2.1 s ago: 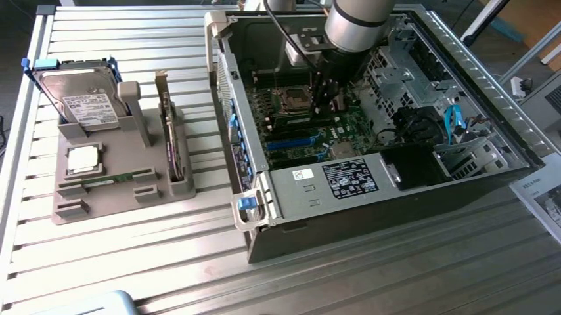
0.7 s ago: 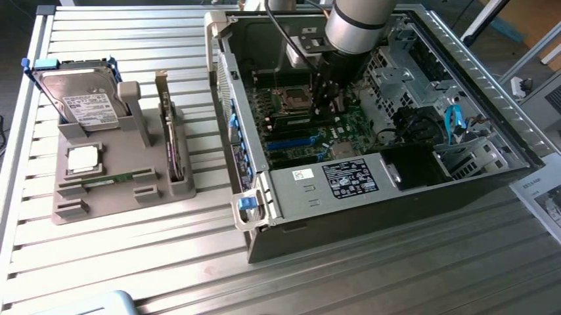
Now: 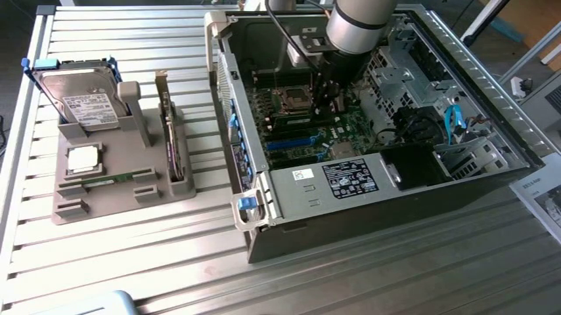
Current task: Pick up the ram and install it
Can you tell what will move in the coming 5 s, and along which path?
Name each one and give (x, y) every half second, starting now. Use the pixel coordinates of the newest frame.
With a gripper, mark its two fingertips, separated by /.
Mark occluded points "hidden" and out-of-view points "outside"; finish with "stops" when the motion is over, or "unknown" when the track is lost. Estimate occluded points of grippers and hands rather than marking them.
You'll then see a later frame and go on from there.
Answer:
gripper: (310, 173)/(310, 174) (310, 173)/(310, 174) (310, 174)/(310, 174) (310, 174)/(310, 175) (310, 174)/(310, 176) (310, 171)/(310, 178) (311, 166)/(311, 173) (313, 156)/(314, 163) (315, 146)/(316, 153) (316, 141)/(317, 148) (316, 143)/(317, 146)

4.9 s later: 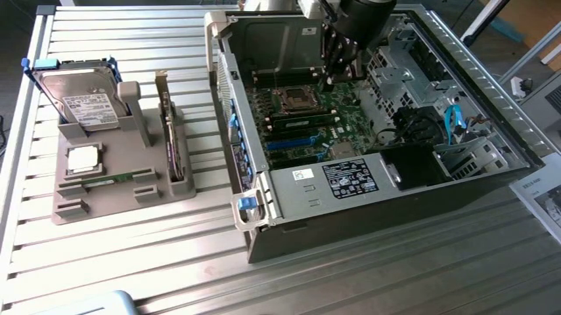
gripper: (316, 143)/(317, 146) (316, 144)/(316, 144) (316, 144)/(316, 144) (322, 144)/(322, 145) (336, 145)/(336, 145) (341, 145)/(341, 145) (344, 145)/(344, 145) (344, 145)/(344, 145) (343, 150)/(343, 150) (341, 155)/(341, 155) (339, 161)/(339, 161)

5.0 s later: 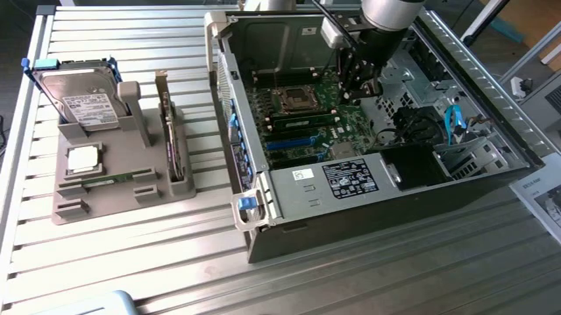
gripper: (339, 161)/(339, 161) (338, 165)/(338, 165) (337, 169)/(337, 169) (335, 175)/(335, 175) (335, 175)/(335, 175) (335, 174)/(335, 174) (334, 177)/(334, 177) (335, 174)/(335, 174) (329, 172)/(329, 172) (314, 172)/(314, 172) (297, 173)/(297, 173)

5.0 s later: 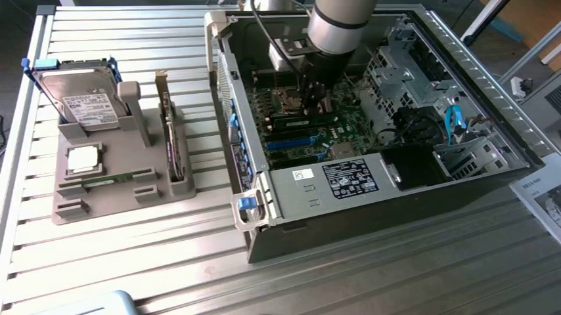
gripper: (297, 173)/(297, 173) (286, 173)/(286, 173) (285, 174)/(285, 174) (285, 175)/(285, 175) (285, 175)/(285, 175) (286, 167)/(286, 167) (287, 161)/(287, 161) (288, 154)/(288, 154) (289, 149)/(289, 149) (292, 149)/(292, 149) (296, 145)/(296, 145)

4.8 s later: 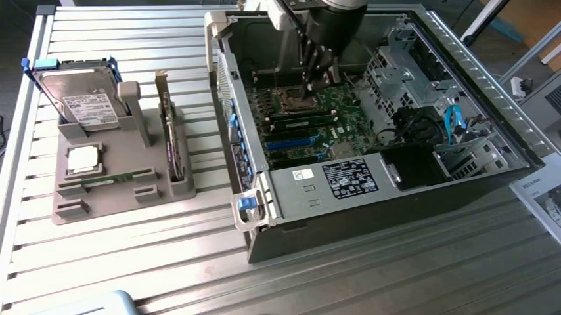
gripper: (295, 147)/(295, 147) (298, 141)/(298, 141) (301, 136)/(301, 136) (304, 130)/(304, 130) stops

